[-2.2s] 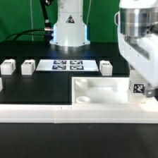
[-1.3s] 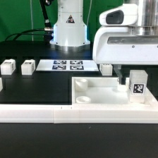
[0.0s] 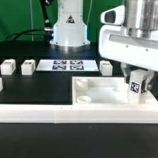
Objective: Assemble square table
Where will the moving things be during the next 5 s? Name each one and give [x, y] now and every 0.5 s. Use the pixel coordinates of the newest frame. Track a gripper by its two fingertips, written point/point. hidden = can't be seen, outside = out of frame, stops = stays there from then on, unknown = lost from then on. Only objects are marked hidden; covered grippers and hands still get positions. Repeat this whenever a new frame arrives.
gripper: [133, 84]/[144, 88] [135, 84]/[138, 89] [136, 83]/[135, 89] [134, 80]/[142, 90] [131, 80]/[145, 91] [131, 81]/[145, 92] [132, 76]/[149, 85] [129, 59]/[157, 62] [125, 61]/[153, 62] [122, 64]/[149, 63] [119, 62]/[142, 61]

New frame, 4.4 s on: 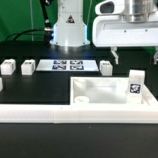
white table leg: [106, 68] [106, 68] [106, 68] [106, 68] [106, 68] [106, 68] [106, 68] [105, 67] [102, 61] [95, 46] [94, 43]
gripper: [123, 63]/[150, 63] [120, 64]/[144, 62] [114, 64]/[135, 62] [100, 59]/[120, 59] [96, 58]/[116, 60] [100, 65]/[119, 68] [97, 66]/[116, 68] [101, 66]/[110, 68] [101, 66]/[109, 67] [90, 44]/[99, 45] [88, 44]/[99, 45]

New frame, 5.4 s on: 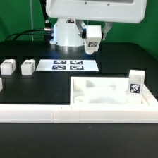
white table leg: [136, 87] [136, 87] [136, 87] [136, 87] [136, 87] [136, 87] [135, 87] [131, 85] stops
white table leg: [93, 39] [92, 51] [87, 54] [82, 64] [79, 73] [84, 76] [83, 81] [80, 84] stops
white square tabletop: [109, 93] [109, 93] [109, 93] [109, 93] [109, 93] [109, 93] [108, 93] [103, 92] stops
gripper: [86, 38]/[99, 39] [87, 44]/[100, 44] [79, 52]/[93, 51] [73, 57]/[87, 57] [71, 69]/[85, 69] [76, 74]/[90, 74] [74, 78]/[88, 78] [72, 81]/[86, 82] [65, 81]/[93, 83] [63, 81]/[94, 83] [66, 75]/[99, 75]

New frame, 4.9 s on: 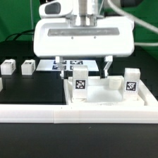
white table leg: [131, 85] [131, 85] [131, 85] [130, 86] [129, 86] [132, 87] [137, 87] stops
white table leg: [80, 84] [80, 84] [80, 84] [77, 84] [75, 84] [79, 85] [84, 85] stops
white square tabletop: [103, 92] [103, 92] [103, 92] [103, 92] [102, 92] [106, 93] [109, 93] stops
gripper: [68, 77]/[100, 77] [67, 80]/[99, 79] [62, 79]/[92, 79] [68, 79]/[85, 79] [72, 78]/[83, 81] [82, 79]/[89, 84] [91, 81]/[90, 87] [88, 76]/[93, 88] [82, 75]/[100, 85] [68, 79]/[98, 83] [75, 80]/[92, 83]

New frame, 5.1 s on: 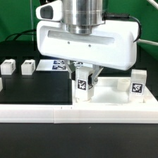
gripper: [77, 80]/[90, 83] [79, 80]/[87, 84] [80, 80]/[79, 84] [82, 78]/[79, 86] [80, 79]/[93, 86] [76, 83]/[104, 86] [82, 84]/[93, 86] [84, 84]/[92, 87] [93, 83]/[91, 89] [89, 78]/[98, 86] [84, 78]/[103, 85]

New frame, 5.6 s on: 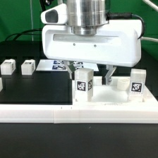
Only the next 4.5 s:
gripper: [77, 80]/[104, 83] [84, 80]/[94, 84] [88, 80]/[91, 85] [92, 82]/[87, 87] [93, 79]/[94, 87] [88, 79]/[100, 88] [74, 82]/[98, 88] [82, 84]/[90, 87] [84, 84]/[88, 88] [87, 85]/[82, 90]

